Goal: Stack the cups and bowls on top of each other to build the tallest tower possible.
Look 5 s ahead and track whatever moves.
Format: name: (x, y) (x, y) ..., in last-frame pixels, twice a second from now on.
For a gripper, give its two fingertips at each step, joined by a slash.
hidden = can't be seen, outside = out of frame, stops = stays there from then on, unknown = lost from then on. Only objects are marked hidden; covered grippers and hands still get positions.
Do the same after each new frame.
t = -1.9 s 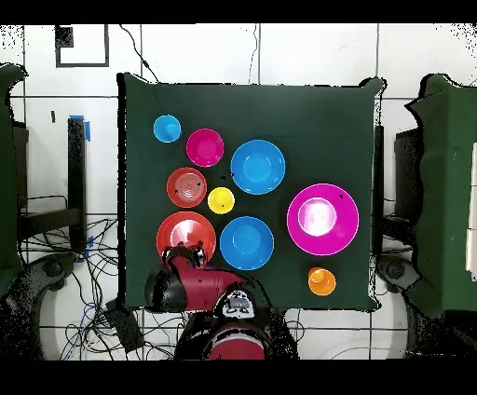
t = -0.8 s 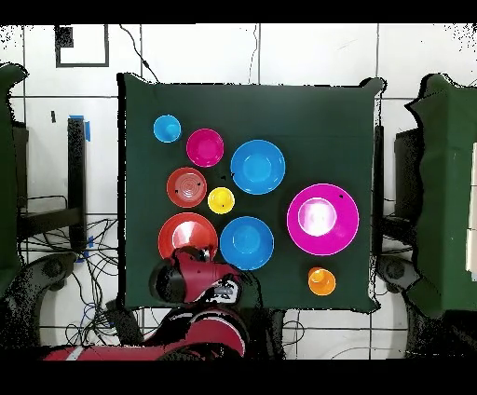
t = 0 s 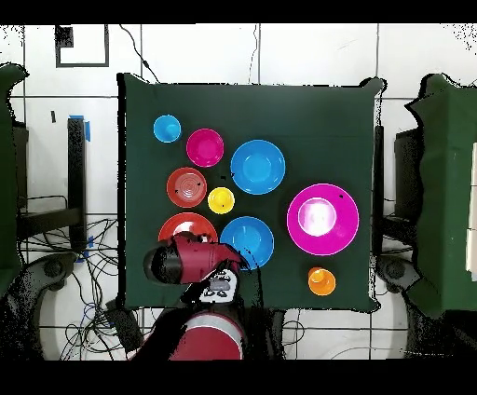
yellow cup: (221, 200) (221, 200) (226, 196) hidden hidden hidden hidden hidden (237, 201) (242, 200) (247, 200)
robot gripper: (186, 256)/(209, 258) (185, 238)/(209, 239) (192, 211)/(216, 212) (203, 199)/(227, 200) (209, 196)/(233, 197) (208, 200)/(232, 201) (205, 204)/(229, 205) (207, 206)/(231, 208) (220, 208)/(244, 210) (223, 207)/(247, 209) (224, 211)/(248, 214)

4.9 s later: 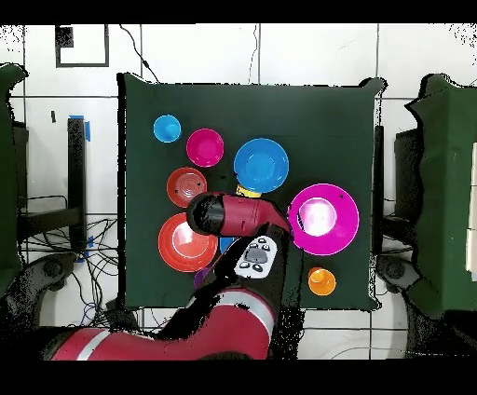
robot gripper: (225, 210)/(249, 213) (214, 214)/(238, 217) (219, 212)/(242, 215) (220, 211)/(244, 214) (206, 211)/(231, 214) (188, 214)/(216, 217) (231, 241)/(260, 250) (285, 254)/(313, 266) (283, 251)/(309, 263) (278, 252)/(302, 263) (270, 258)/(293, 268)

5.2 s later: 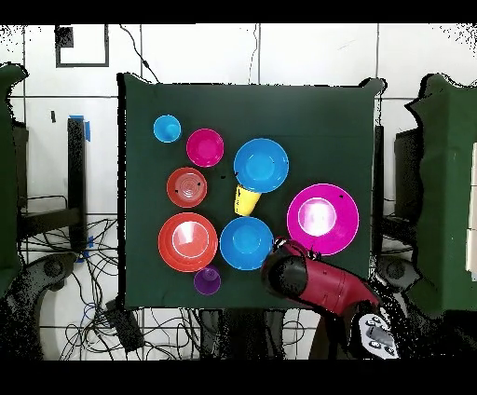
robot gripper: (268, 259)/(290, 269) (265, 262)/(287, 271) (260, 262)/(282, 272) (261, 262)/(283, 272) (265, 263)/(287, 273) (275, 267)/(297, 277) (289, 273)/(311, 284) (292, 274)/(313, 286) (289, 274)/(310, 285) (282, 274)/(303, 285) (273, 273)/(294, 285)

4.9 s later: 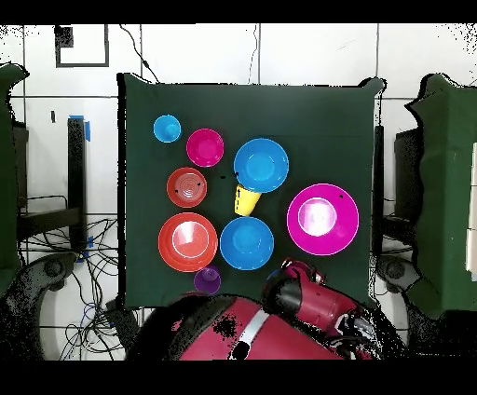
robot gripper: (274, 274)/(295, 285) (268, 271)/(289, 283) (270, 276)/(291, 288) (267, 285)/(288, 298) (261, 294)/(281, 307) (256, 297)/(276, 310) (253, 297)/(273, 311) (251, 297)/(271, 311) (247, 299)/(267, 312) (242, 297)/(262, 310) (243, 297)/(263, 310)

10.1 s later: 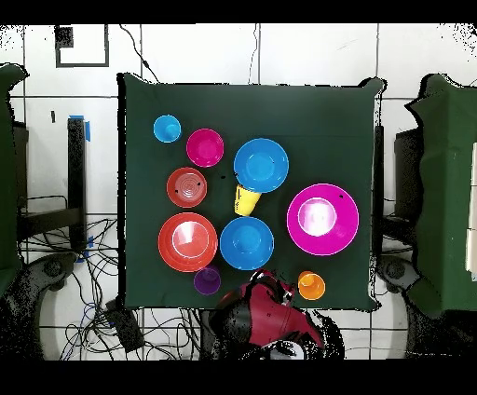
robot gripper: (238, 291)/(258, 305) (238, 291)/(258, 305) (239, 291)/(259, 305) (243, 290)/(263, 303) (248, 288)/(268, 301) (249, 286)/(270, 300) (249, 285)/(269, 298) (248, 284)/(268, 298) (247, 283)/(268, 297) (248, 281)/(269, 294) (251, 277)/(272, 289)

